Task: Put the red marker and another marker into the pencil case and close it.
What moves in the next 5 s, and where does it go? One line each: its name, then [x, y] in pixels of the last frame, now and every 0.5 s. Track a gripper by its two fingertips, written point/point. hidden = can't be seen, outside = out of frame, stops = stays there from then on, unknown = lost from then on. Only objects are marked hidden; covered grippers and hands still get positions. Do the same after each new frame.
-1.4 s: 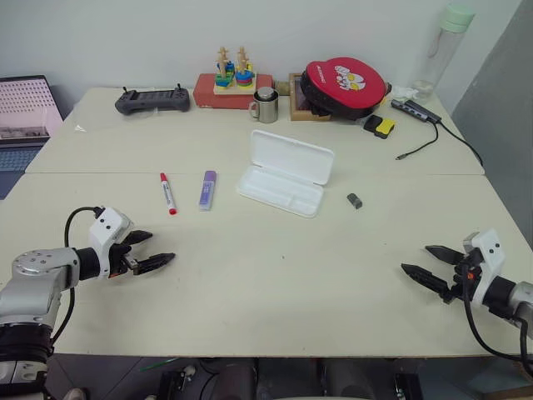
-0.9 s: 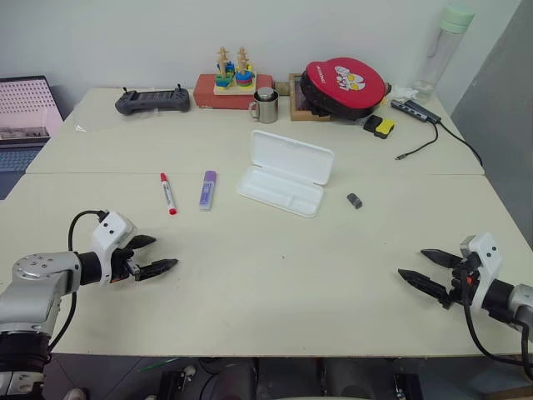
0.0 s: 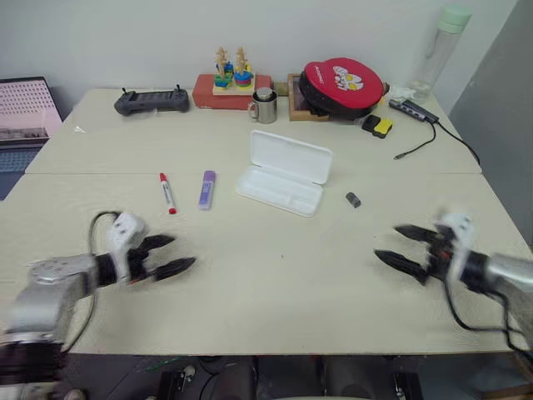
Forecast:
white plastic pencil case: [286, 173] [286, 173] [286, 173] [286, 173] [286, 173] [286, 173] [282, 189] [271, 212] [275, 209] stops
left gripper: [176, 238]/[197, 258] [198, 220]/[220, 242] [219, 202]/[243, 225] [232, 191]/[256, 215] [231, 190]/[256, 213] [230, 188]/[255, 212] [226, 193]/[251, 215] [209, 195]/[236, 211] [158, 200]/[189, 197] [160, 202]/[190, 197] [161, 203]/[174, 201]
right gripper: [394, 227]/[374, 252] [360, 216]/[342, 239] [325, 204]/[309, 226] [304, 194]/[290, 214] [299, 201]/[289, 215] [295, 208]/[288, 216] [295, 226]/[291, 233] [288, 243]/[286, 255] [286, 218]/[280, 250] [270, 190]/[258, 228] [269, 178]/[254, 218]

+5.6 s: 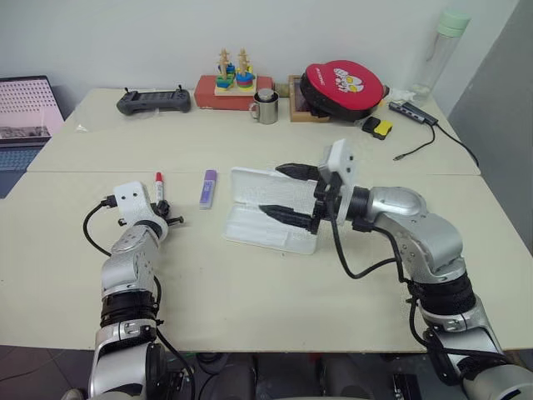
red and white marker: [160, 193] [195, 200] [242, 210] [289, 220] [284, 219] stops
purple highlighter marker: [207, 190] [207, 190] [207, 190] [207, 190] [207, 190] [207, 190] [207, 190] [207, 190] [207, 190] [208, 186] [244, 40]
left gripper: [156, 204]/[164, 203] [189, 206]/[195, 208] [234, 210]/[236, 215] [278, 213]/[277, 222] [273, 212]/[272, 222] [245, 192]/[255, 201] [209, 170]/[235, 172] [188, 185]/[220, 183] [198, 193]/[222, 193] [200, 192]/[212, 192] [227, 65]/[248, 67]
right gripper: [275, 168]/[258, 207] [303, 176]/[286, 213] [328, 192]/[310, 230] [352, 209]/[334, 248] [346, 208]/[328, 247] [335, 186]/[314, 224] [319, 157]/[296, 195] [297, 145]/[274, 183] [297, 144]/[272, 182] [297, 143]/[273, 182] [333, 117]/[306, 156]

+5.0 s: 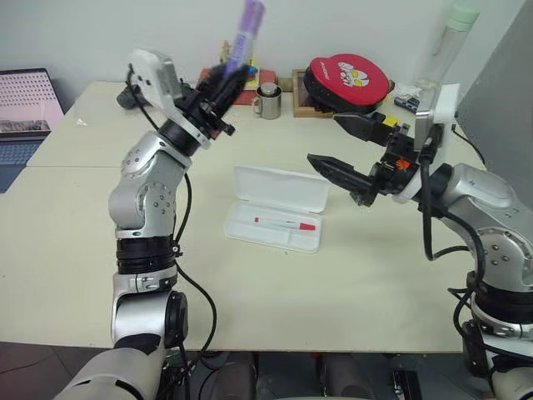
purple highlighter marker: [244, 40] [278, 217] [270, 224] [261, 223] [259, 228] stops
small dark grey eraser: [354, 199] [354, 199] [354, 199] [354, 199] [354, 199] [354, 199] [354, 199] [354, 199] [355, 198] [345, 204] [308, 222]
left gripper: [227, 65]/[248, 67] [271, 208]/[268, 225] [264, 215]/[261, 230] [254, 214]/[252, 229] [253, 216]/[248, 233] [273, 195]/[269, 227] [304, 168]/[316, 202] [305, 161]/[324, 193] [302, 162]/[321, 193] [290, 174]/[305, 206] [263, 200]/[271, 235]
right gripper: [333, 117]/[306, 156] [349, 176]/[329, 217] [335, 209]/[317, 251] [330, 213]/[313, 254] [327, 212]/[310, 254] [333, 205]/[315, 244] [365, 190]/[346, 208] [366, 188]/[350, 198] [360, 192]/[351, 200] [346, 200]/[340, 206] [306, 217]/[301, 222]

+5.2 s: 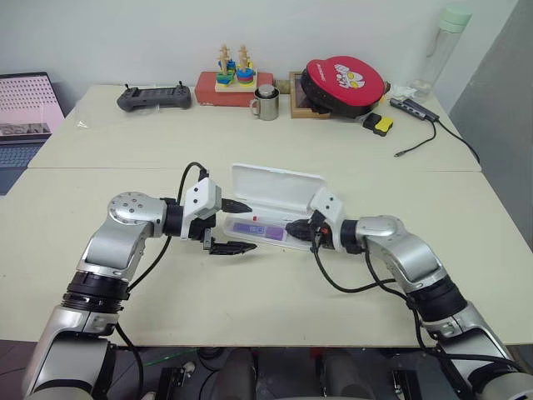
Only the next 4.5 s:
white plastic pencil case: [275, 209] [275, 209] [275, 209] [275, 209] [271, 214] [267, 220] [266, 219] [267, 216] stops
left gripper: [252, 210]/[257, 246] [253, 209]/[259, 244] [247, 199]/[258, 232] [228, 185]/[246, 214] [212, 182]/[232, 209] [215, 189]/[234, 216] [220, 194]/[237, 223] stops
right gripper: [290, 223]/[286, 228] [295, 225]/[289, 237] [293, 205]/[282, 230] [292, 170]/[281, 192] [290, 172]/[285, 176] [277, 211]/[273, 215] [273, 231]/[270, 235] [275, 209]/[272, 212] [274, 191]/[271, 194] [280, 211]/[276, 214]

